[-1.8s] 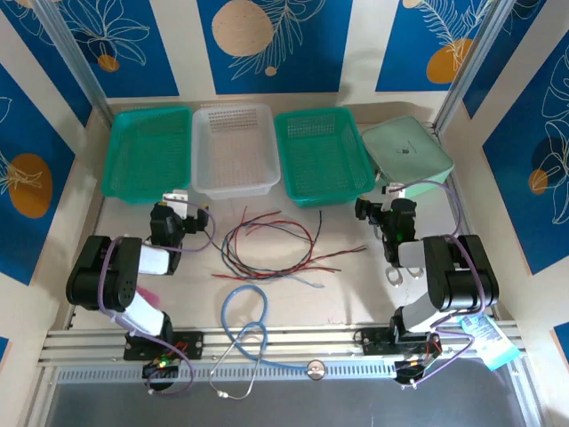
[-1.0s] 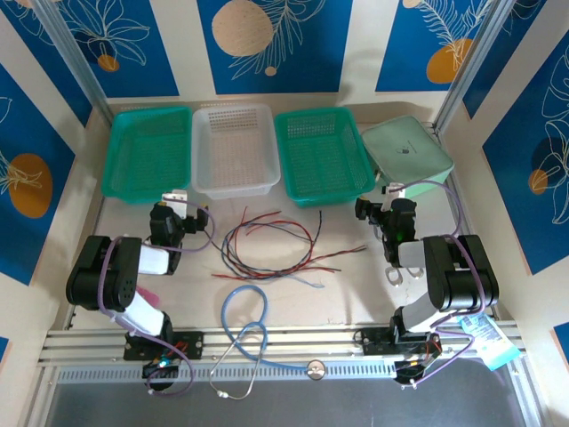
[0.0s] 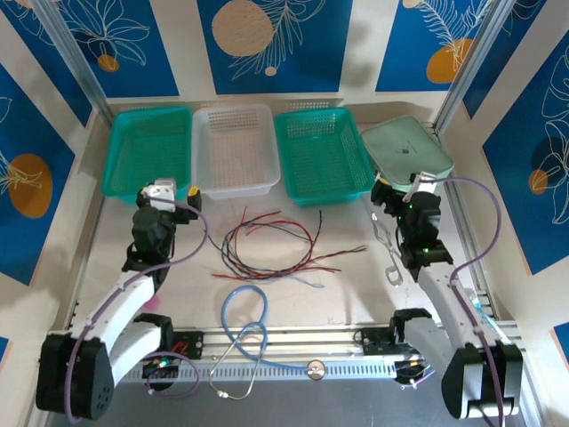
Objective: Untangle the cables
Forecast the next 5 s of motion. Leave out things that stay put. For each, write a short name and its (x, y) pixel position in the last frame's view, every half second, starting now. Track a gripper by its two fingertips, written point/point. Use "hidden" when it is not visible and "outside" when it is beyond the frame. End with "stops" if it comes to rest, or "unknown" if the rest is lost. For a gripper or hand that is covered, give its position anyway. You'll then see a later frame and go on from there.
thin red cable: (283, 254) (283, 254) (283, 254) (283, 255) (283, 252) (282, 246) (279, 242) (276, 237) stops
black cable: (279, 260) (279, 260) (279, 260) (279, 261) (280, 257) (279, 250) (278, 245) (276, 239) stops
robot's left gripper: (157, 187)/(192, 188) (208, 212)/(238, 220) (226, 230)/(254, 240) (232, 229)/(259, 240) (232, 228)/(260, 240) (236, 211)/(264, 221) (250, 179)/(275, 188) (271, 171)/(284, 174) (287, 175)/(292, 176) stops
robot's right gripper: (384, 182)/(416, 191) (367, 231)/(392, 251) (365, 246)/(379, 258) (359, 244)/(368, 252) (363, 242)/(364, 242) (358, 181)/(358, 181) (311, 149)/(311, 149) (294, 155)/(294, 155) stops

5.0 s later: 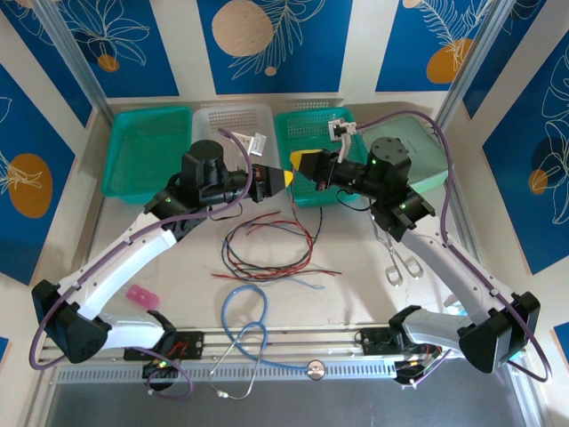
thin red cable: (276, 236) (276, 236) (276, 236) (276, 236) (276, 236) (287, 217) (337, 176) (342, 174) (337, 178) (332, 177) (324, 162)
black cable: (276, 238) (276, 238) (276, 238) (276, 238) (276, 238) (279, 218) (331, 185) (339, 178) (336, 181) (331, 180) (316, 164)
robot's left gripper: (290, 175)/(291, 175) (288, 175)/(288, 175) (288, 175)/(288, 175) (287, 175)/(287, 175) (287, 175)/(287, 175) (274, 160)/(274, 160) (229, 97)/(229, 97) (267, 114)/(278, 116) (300, 126)/(311, 139) (322, 123)/(325, 126) (320, 120)/(320, 120)
robot's right gripper: (293, 156)/(293, 156) (294, 156)/(301, 153) (289, 161)/(295, 159) (288, 162)/(292, 160) (292, 160)/(292, 160) (318, 147)/(318, 147) (359, 112)/(359, 112) (357, 99)/(357, 99) (347, 108)/(347, 108) (341, 111)/(341, 111) (341, 113)/(341, 113)

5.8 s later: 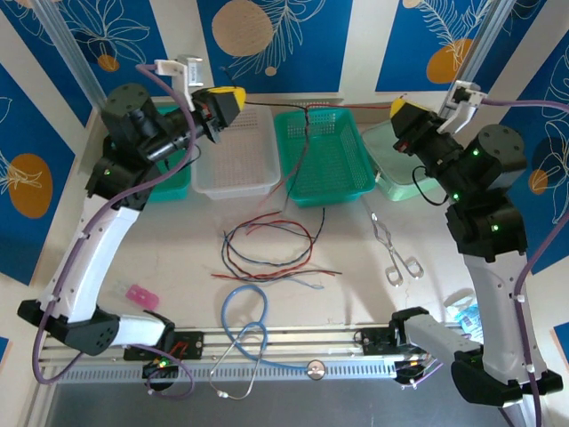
thin red cable: (311, 138) (343, 132) (385, 139) (441, 168) (496, 196) (490, 181) (432, 145) (373, 103) (337, 100) (307, 147) (309, 160)
black cable: (293, 138) (260, 130) (223, 134) (179, 158) (135, 182) (135, 177) (158, 180) (162, 192) stops
robot's left gripper: (241, 91)/(241, 91) (178, 89)/(178, 89) (121, 110)/(122, 110) (77, 138)/(77, 138) (56, 154)/(56, 153) (76, 142)/(76, 141) (105, 143)/(106, 143) (123, 153)/(124, 152) (131, 161)/(131, 161) (134, 165)/(134, 165) (131, 160)/(132, 159)
robot's right gripper: (400, 101)/(400, 101) (455, 100)/(455, 100) (509, 110)/(509, 111) (561, 129)/(561, 129) outside (562, 127)/(562, 127) (524, 57)/(524, 57) outside outside (338, 128)/(338, 128) (335, 176)/(336, 176)

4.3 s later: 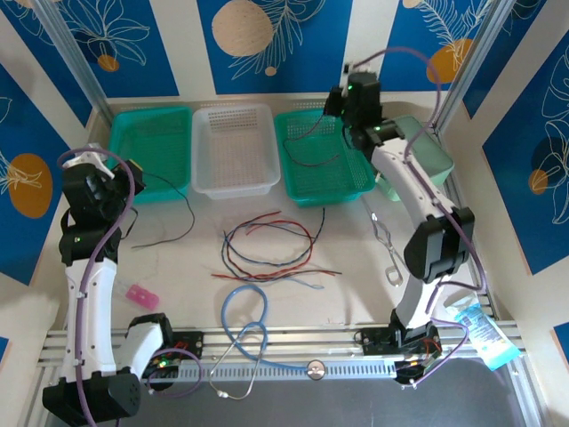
thin red cable: (307, 142) (309, 155) (309, 160) stops
black cable: (168, 197) (166, 196) (165, 175) (167, 142) (154, 132) (140, 122) (161, 141) (164, 156) stops
robot's left gripper: (133, 165)/(133, 165) (134, 163)/(134, 163) (124, 148)/(124, 148) (92, 82)/(93, 82) (54, 6)/(55, 6) (67, 22)/(68, 22) (128, 100)/(128, 100) (161, 147)/(161, 147) (160, 167)/(174, 160) (148, 132)/(168, 126) (231, 205)/(249, 208)
robot's right gripper: (339, 90)/(339, 90) (336, 158)/(336, 158) (326, 171)/(344, 176) (323, 134)/(355, 141) (325, 133)/(357, 140) (326, 142)/(359, 145) (330, 155)/(364, 156) (340, 166)/(374, 168) (346, 165)/(379, 169) (343, 186)/(373, 193) (332, 234)/(349, 239)

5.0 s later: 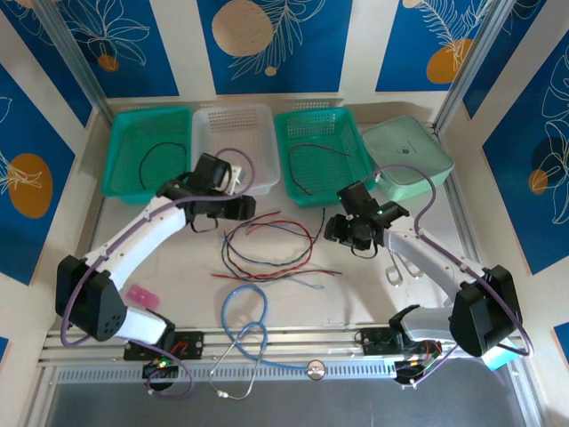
red cable: (284, 246) (284, 246) (284, 246) (286, 247) (288, 240) (295, 224) (303, 206) (305, 203) (306, 207) (304, 206) (301, 205)
red cable: (283, 248) (283, 248) (283, 248) (284, 249) (287, 242) (294, 226) (301, 208) (303, 205) (304, 208) (302, 208) (299, 206)
robot's left gripper: (232, 206)/(250, 208) (250, 224)/(268, 225) (250, 225)/(268, 227) (249, 225)/(267, 227) (249, 211)/(268, 213) (253, 200)/(273, 201) (265, 182)/(282, 178) (293, 169)/(305, 159) (304, 151)/(314, 140) (297, 156)/(310, 146) (301, 171)/(314, 159)
robot's right gripper: (332, 234)/(349, 239) (318, 246)/(327, 248) (310, 248)/(317, 249) (314, 251)/(315, 252) (313, 236)/(313, 236) (317, 219)/(317, 219) (322, 199)/(322, 199) (319, 193)/(320, 193) (322, 204)/(322, 204) (323, 199)/(324, 199) (314, 191)/(314, 191)

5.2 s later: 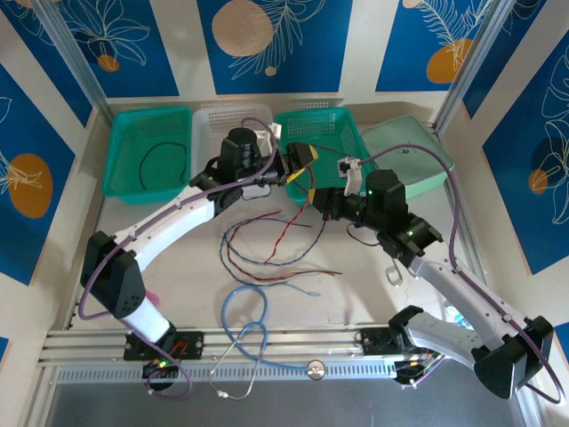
red cable: (299, 205) (306, 196) (303, 197) (290, 205) (283, 208) (283, 210) (284, 211) (284, 211) (284, 211) (288, 212) (294, 213)
red cable: (298, 206) (305, 197) (302, 199) (289, 207) (282, 210) (283, 212) (283, 213) (283, 213) (283, 213) (286, 214) (289, 216)
robot's left gripper: (304, 168)/(316, 156) (307, 149)/(317, 141) (306, 140)/(306, 140) (293, 157)/(293, 157) (286, 180)/(287, 181) (287, 185)/(287, 186) (288, 186)/(288, 186) (288, 185)/(288, 186) (288, 185)/(288, 186) (286, 180)/(291, 189) (275, 160)/(281, 168)
robot's right gripper: (312, 192)/(312, 192) (318, 196)/(318, 196) (318, 199)/(318, 199) (333, 179)/(350, 178) (308, 164)/(317, 163) (290, 148)/(294, 147) (281, 154)/(284, 154) (280, 156)/(283, 155) (278, 156)/(280, 156) (279, 158)/(279, 158) (287, 161)/(287, 161)

